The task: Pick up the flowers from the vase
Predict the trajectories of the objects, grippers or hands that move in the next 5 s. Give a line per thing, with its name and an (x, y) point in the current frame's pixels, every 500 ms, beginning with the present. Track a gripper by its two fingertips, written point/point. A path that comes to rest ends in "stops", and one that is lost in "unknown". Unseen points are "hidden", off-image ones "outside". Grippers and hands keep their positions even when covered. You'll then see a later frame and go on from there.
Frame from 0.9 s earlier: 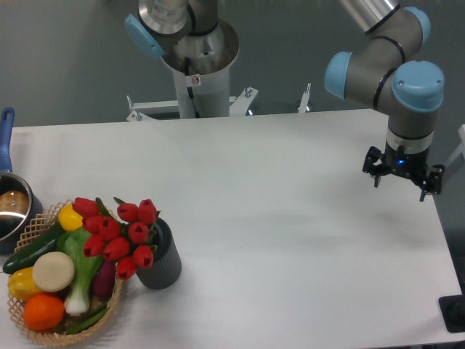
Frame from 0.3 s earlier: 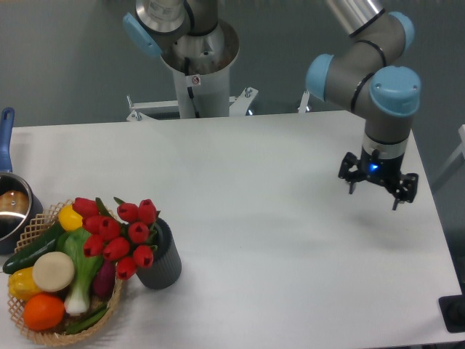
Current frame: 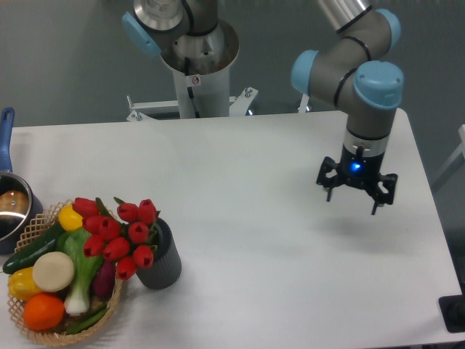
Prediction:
red tulip bouquet: (122, 237) (122, 237) (122, 237) (122, 237) (122, 237) (122, 237) (117, 231) (121, 229) (122, 210) (120, 182) (145, 170)
gripper: (372, 210)/(331, 199) (340, 214)/(298, 202) (290, 218)/(249, 198) (239, 229)/(201, 200) (187, 240)/(155, 204) (152, 250)/(125, 211) (135, 234)/(134, 233) (139, 232)/(139, 232) (139, 214)/(139, 214) (134, 188)/(134, 188) (136, 170)/(136, 170)

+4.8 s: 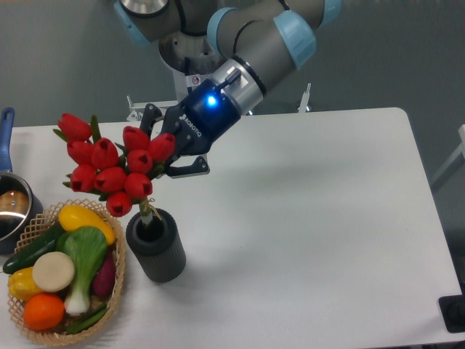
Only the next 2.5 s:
red tulip bouquet: (118, 166) (178, 174) (238, 183) (298, 193) (352, 204) (365, 198)
gripper: (131, 180)/(131, 180) (143, 165)/(143, 165) (218, 175)/(218, 175) (308, 201)/(308, 201) (370, 190)/(370, 190) (377, 177)/(377, 177)

